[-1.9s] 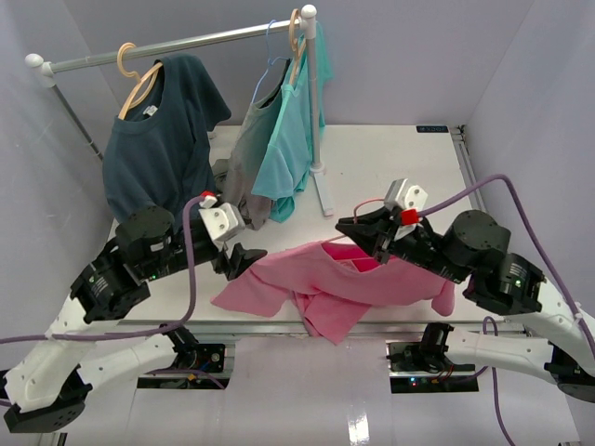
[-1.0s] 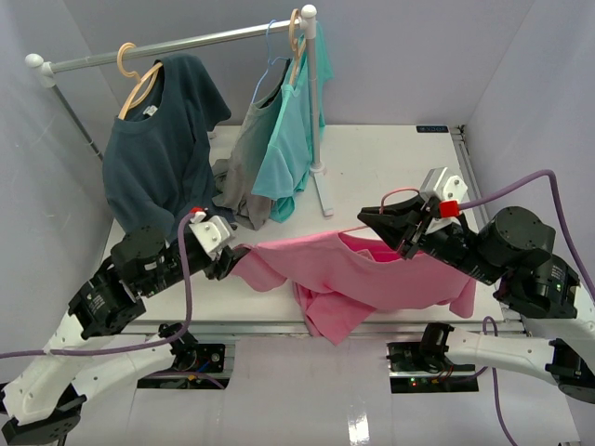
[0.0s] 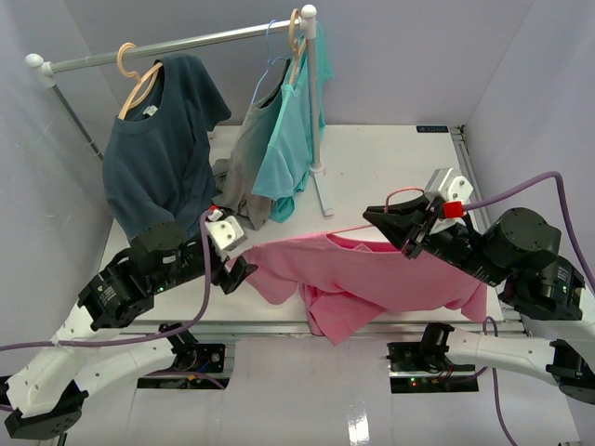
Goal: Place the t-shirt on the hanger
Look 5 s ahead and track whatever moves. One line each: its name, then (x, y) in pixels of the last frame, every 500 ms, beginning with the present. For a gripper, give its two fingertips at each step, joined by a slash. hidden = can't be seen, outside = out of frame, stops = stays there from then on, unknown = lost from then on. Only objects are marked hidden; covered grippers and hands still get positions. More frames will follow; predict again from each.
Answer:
pink t-shirt: (360, 278) (347, 286) (342, 286) (338, 286) (335, 285) (315, 269) (297, 264) (289, 271) (290, 284) (296, 287) (301, 288)
pink wire hanger: (379, 233) (355, 243) (342, 242) (335, 241) (326, 237) (307, 217) (283, 214) (271, 228) (289, 244) (281, 255) (273, 262)
robot's left gripper: (239, 234)/(258, 265) (267, 206)/(280, 248) (292, 231)/(298, 267) (292, 232)/(298, 268) (296, 254)/(296, 254) (273, 239)/(273, 239) (249, 242)/(249, 242) (231, 260)/(231, 260) (251, 269)/(251, 269) (246, 279)/(246, 279) (240, 272)/(240, 272)
robot's right gripper: (362, 211)/(363, 209) (336, 225)/(337, 223) (325, 224)/(326, 223) (315, 223)/(316, 222) (308, 221)/(309, 219) (344, 221)/(372, 202) (380, 209)/(400, 204) (374, 186)/(390, 179) (324, 197)/(338, 180) (359, 209)/(378, 194) (380, 204)/(401, 199)

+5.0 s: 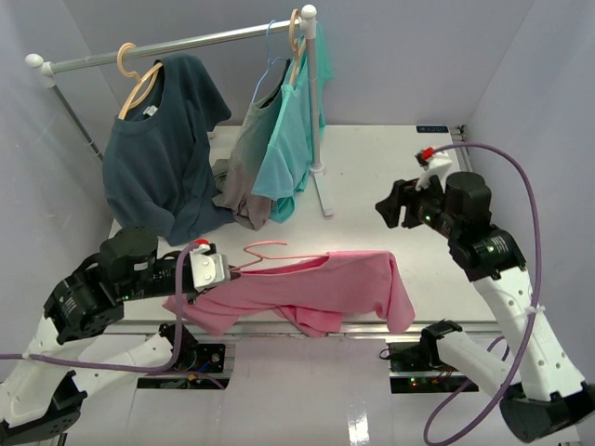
pink t-shirt: (302, 289) (284, 280) (284, 279) (285, 279) (286, 273) (287, 273) (285, 275) (284, 272) (266, 271) (247, 268) (240, 266)
pink wire hanger: (272, 264) (275, 245) (272, 244) (272, 244) (280, 241) (280, 247) (285, 242) (284, 228) (256, 217) (214, 207) (195, 204)
gray t-shirt on blue hanger: (255, 156) (255, 156) (255, 156) (255, 156) (255, 156) (255, 156) (255, 156) (255, 156) (254, 153) (251, 145) (247, 140)
robot's left gripper: (241, 273)/(241, 273) (240, 262)/(240, 262) (235, 262)/(235, 262) (237, 264)/(237, 264) (243, 262)/(243, 262) (245, 266)/(245, 266) (248, 260)/(248, 260) (257, 254)/(257, 254) (214, 262)/(214, 262) (180, 252)/(180, 252) (167, 257)/(167, 257)
robot's right gripper: (376, 204)/(397, 198) (387, 215)/(401, 210) (370, 229)/(380, 219) (365, 230)/(368, 224) (372, 196)/(372, 196) (367, 201)/(369, 199) (379, 205)/(388, 198) (350, 232)/(354, 214) (355, 214)/(365, 198) (357, 210)/(368, 195) (354, 211)/(364, 198)

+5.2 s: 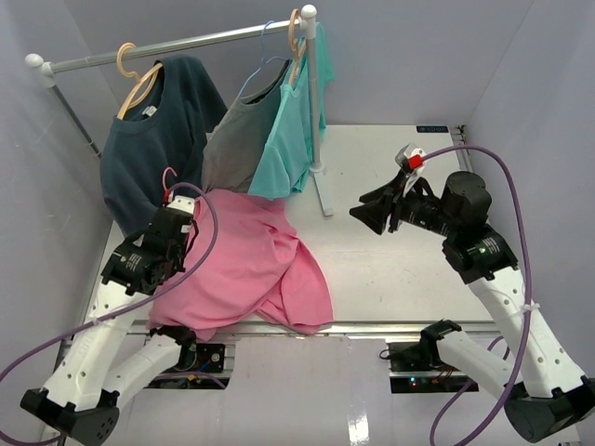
pink t-shirt: (240, 267) (238, 264) (239, 265) (237, 264) (237, 264) (237, 261) (236, 248) (235, 223) (231, 193) (234, 183) (231, 174)
pink wire hanger: (192, 205) (185, 206) (194, 207) (192, 209) (190, 210) (193, 200) (196, 178) (198, 145) (214, 106) (223, 92) (213, 79)
gray t-shirt on blue hanger: (245, 138) (251, 136) (255, 136) (260, 134) (262, 129) (261, 124) (263, 119) (268, 113) (273, 116) stops
turquoise t-shirt on wooden hanger: (293, 131) (293, 130) (295, 127) (298, 124) (296, 118) (295, 113) (297, 113) (297, 114) (297, 117) (297, 123) (297, 122)
robot's left gripper: (166, 257)/(166, 257) (167, 255)/(167, 255) (175, 255)/(175, 255) (174, 256)/(174, 256) (171, 258)/(171, 258) (163, 258)/(163, 258) (173, 232)/(173, 232) (167, 186)/(167, 186) (191, 165)/(191, 165) (200, 141)/(200, 141) (188, 127)/(188, 127)
robot's right gripper: (349, 209)/(358, 198) (272, 182)/(279, 174) (223, 153)/(240, 145) (234, 144)/(246, 142) (280, 145)/(287, 144) (298, 139)/(305, 138) (314, 131)/(321, 130) (303, 138)/(313, 135) (303, 141)/(314, 137) (317, 161)/(345, 152) (394, 154)/(430, 149)

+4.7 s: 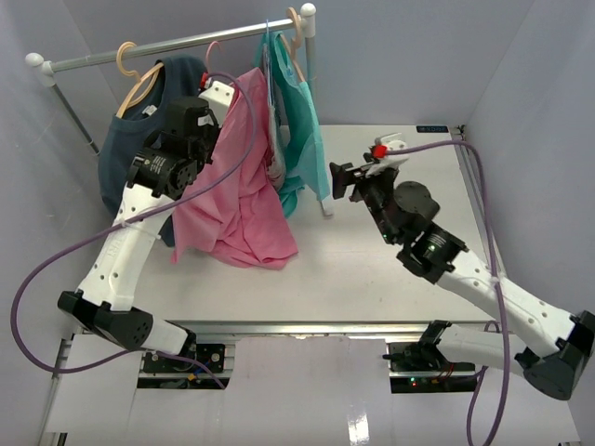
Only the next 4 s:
pink t-shirt: (232, 181) (230, 169) stops
pink wire hanger: (218, 90) (210, 72) (210, 71) (213, 74) (217, 76) stops
robot's left gripper: (197, 139)/(197, 139) (188, 121)/(188, 121) (193, 113)/(193, 113) (194, 113)/(196, 113) (168, 111)/(204, 118) (165, 136)/(204, 145) (232, 211)/(257, 223) (249, 236)/(272, 248) (252, 232)/(276, 246)
robot's right gripper: (332, 162)/(364, 153) (415, 155)/(451, 152) (438, 160)/(474, 159) (433, 160)/(470, 159) (431, 160)/(468, 160) (366, 174)/(401, 165) (355, 229)/(384, 219) (352, 234)/(381, 224) (354, 235)/(384, 225)

